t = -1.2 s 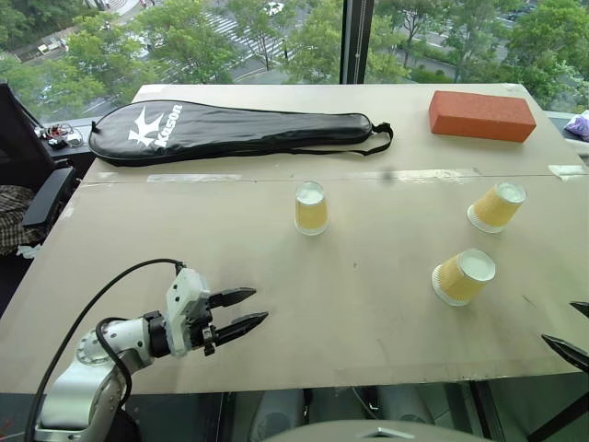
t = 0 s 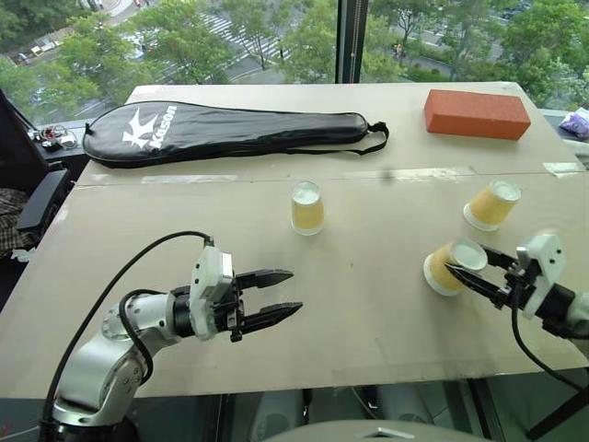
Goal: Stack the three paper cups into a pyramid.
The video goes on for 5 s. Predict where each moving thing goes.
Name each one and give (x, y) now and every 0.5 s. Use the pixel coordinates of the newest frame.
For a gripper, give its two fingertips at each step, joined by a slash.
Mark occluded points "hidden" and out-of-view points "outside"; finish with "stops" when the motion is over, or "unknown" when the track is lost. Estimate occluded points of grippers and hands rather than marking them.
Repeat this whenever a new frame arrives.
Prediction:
yellow paper cup: (454, 267) (416, 230) (399, 214) (400, 215) (400, 215) (400, 215) (400, 215) (404, 213) (406, 213) (406, 213) (400, 211)
yellow paper cup: (307, 208) (308, 208) (312, 205) (322, 197) (333, 192) (335, 193) (346, 200) (362, 213) (369, 218) (369, 216) (363, 216)
left gripper: (294, 274)/(303, 304) (277, 251)/(292, 274) (280, 218)/(298, 235) (308, 197)/(320, 208) (322, 189)/(333, 201) (330, 169)/(349, 190) (352, 184)/(364, 202) (369, 199)/(380, 217) (366, 199)/(378, 223) (351, 191)/(364, 224) (336, 210)/(348, 249)
right gripper: (445, 263)/(469, 242) (406, 233)/(430, 206) (398, 239)/(424, 202) (420, 272)/(452, 232) (426, 281)/(463, 245) (425, 280)/(463, 245) (432, 290)/(474, 256) (440, 296)/(484, 263) (451, 272)/(498, 244) (466, 228)/(514, 210) (469, 204)/(514, 190)

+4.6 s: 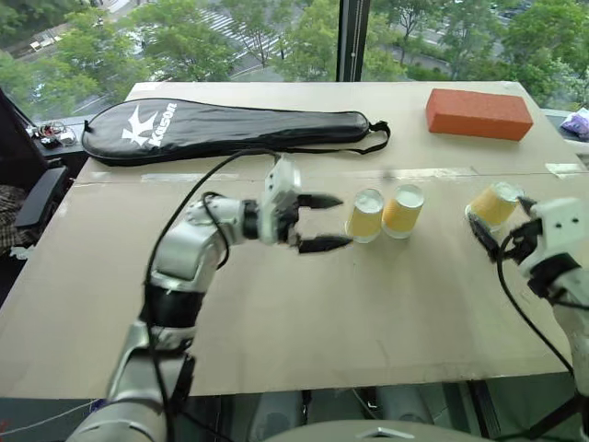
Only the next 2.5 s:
yellow paper cup: (402, 212) (400, 211) (398, 210) (392, 208) (388, 211) (391, 218)
yellow paper cup: (364, 216) (362, 216) (360, 216) (356, 214) (351, 211) (350, 211)
yellow paper cup: (493, 206) (490, 201) (488, 196) (463, 192) (431, 183) (426, 168)
left gripper: (344, 203)/(353, 240) (334, 212)/(346, 252) (324, 221)/(339, 263) (304, 237)/(321, 278) (282, 252)/(299, 289) (281, 250)/(299, 287)
right gripper: (467, 213)/(516, 196) (470, 202)/(513, 188) (472, 191)/(511, 181) (450, 184)/(484, 171) (416, 178)/(449, 158) (409, 167)/(443, 143)

